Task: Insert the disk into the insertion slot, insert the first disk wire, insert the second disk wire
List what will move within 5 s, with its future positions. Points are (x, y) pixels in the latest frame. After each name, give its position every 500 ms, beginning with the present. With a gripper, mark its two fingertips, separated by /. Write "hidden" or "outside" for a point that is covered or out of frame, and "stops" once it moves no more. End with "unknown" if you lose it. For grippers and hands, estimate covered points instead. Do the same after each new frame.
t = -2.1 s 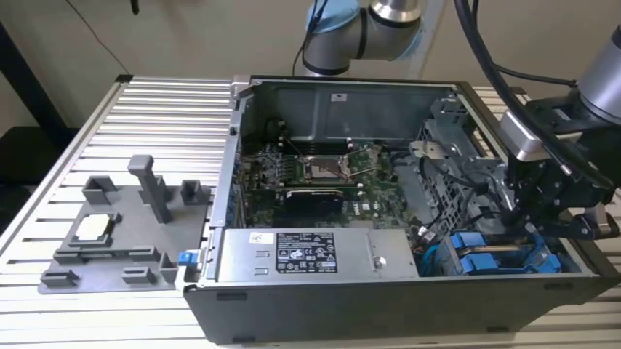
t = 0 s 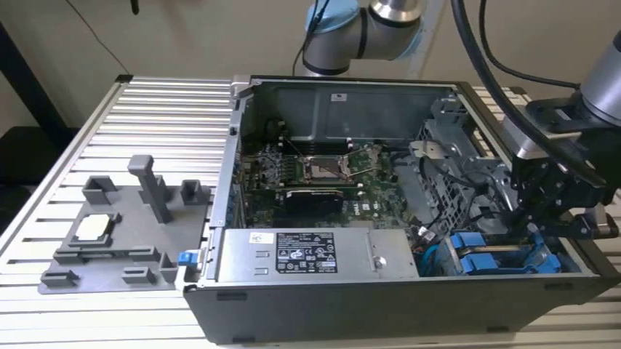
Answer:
gripper: (516, 226)/(519, 232) (515, 226)/(519, 233) (515, 227)/(519, 233) (516, 228)/(519, 235) (513, 230)/(517, 236) (511, 231)/(515, 238) (511, 227)/(518, 240) (518, 220)/(525, 232) (525, 210)/(532, 223) (530, 201)/(538, 213) (539, 190)/(547, 202)

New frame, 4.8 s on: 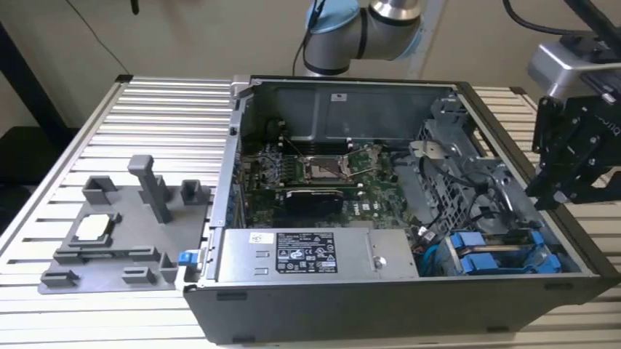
gripper: (535, 194)/(544, 207) (541, 187)/(550, 199) (539, 184)/(548, 196) (529, 174)/(537, 185) (515, 171)/(522, 183) (500, 170)/(507, 182) (490, 172)/(497, 183) (475, 176)/(482, 187) (466, 179)/(472, 191) (466, 182)/(473, 193) (472, 181)/(479, 192)

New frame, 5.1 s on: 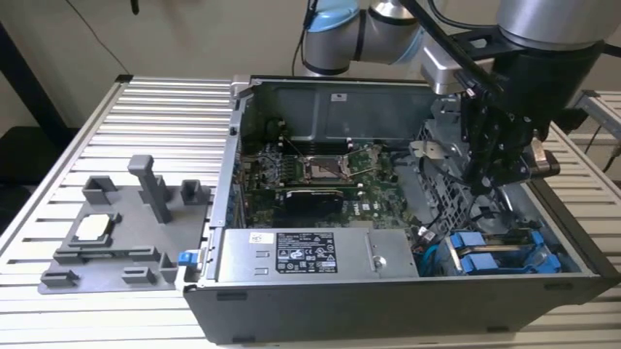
gripper: (472, 181)/(479, 193) (472, 182)/(479, 193) (474, 185)/(477, 190) (474, 185)/(476, 189) (475, 188)/(478, 192) (482, 198)/(485, 203) (491, 211)/(494, 215) (493, 214)/(496, 218) (488, 205)/(491, 209) (487, 199)/(490, 203) (491, 199)/(493, 204)

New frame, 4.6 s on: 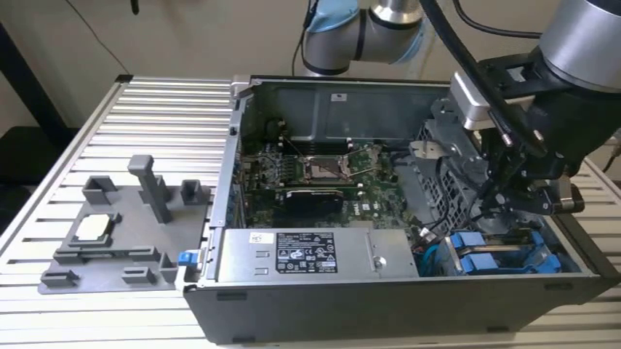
black disk cable with wide connector: (452, 178) (454, 178) (456, 179) (458, 181) (459, 183) (461, 185) (463, 188) stops
gripper: (488, 199)/(490, 204) (492, 199)/(494, 204) (497, 200)/(499, 205) (501, 208)/(503, 213) (501, 215)/(503, 220) (500, 221)/(503, 226) (499, 224)/(502, 229) (499, 226)/(502, 231) stops

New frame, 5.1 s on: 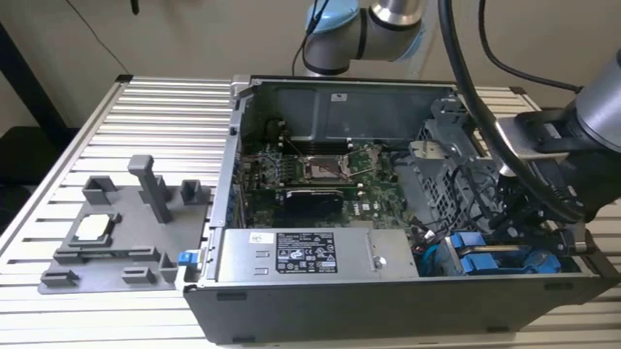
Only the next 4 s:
gripper: (499, 229)/(500, 234) (497, 228)/(499, 232) (497, 228)/(499, 233) (497, 229)/(499, 234) (496, 227)/(499, 235) (496, 222)/(502, 237) (502, 214)/(509, 230) (512, 202)/(519, 219) (523, 189)/(530, 206)

